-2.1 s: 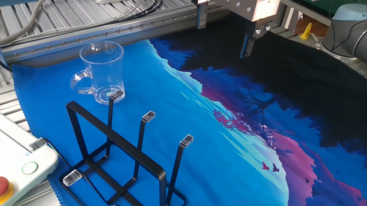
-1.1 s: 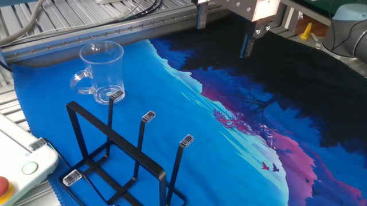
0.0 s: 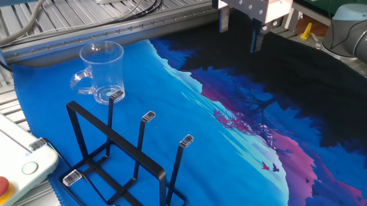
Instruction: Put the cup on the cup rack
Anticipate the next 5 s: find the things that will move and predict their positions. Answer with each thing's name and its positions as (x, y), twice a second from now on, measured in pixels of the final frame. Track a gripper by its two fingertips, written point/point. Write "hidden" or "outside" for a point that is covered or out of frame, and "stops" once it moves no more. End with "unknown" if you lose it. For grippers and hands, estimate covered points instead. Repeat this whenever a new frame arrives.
black two-finger gripper: (224, 31)/(255, 51) (228, 34)/(249, 47) (233, 38)/(239, 42) (233, 40)/(236, 42) (233, 41)/(236, 43) (234, 41)/(237, 43) (233, 41)/(236, 43) (232, 42)/(235, 43) (230, 42)/(233, 44) (228, 43)/(231, 44) (226, 43)/(229, 45)

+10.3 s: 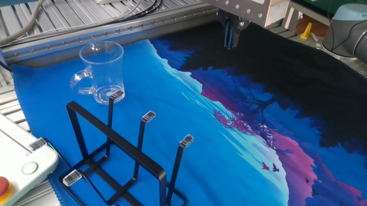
black two-finger gripper: (227, 48)/(231, 49) (226, 48)/(230, 50) (225, 49)/(229, 51) (225, 51)/(229, 53) (224, 52)/(228, 54) stops

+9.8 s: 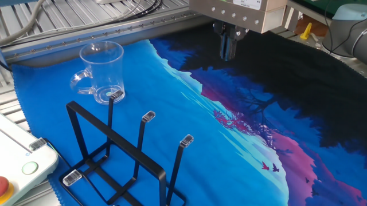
black two-finger gripper: (223, 59)/(228, 61) (222, 60)/(227, 61) (221, 61)/(226, 62) (221, 60)/(225, 62) (220, 61)/(224, 62) (219, 62)/(224, 63) (219, 63)/(223, 64) stops

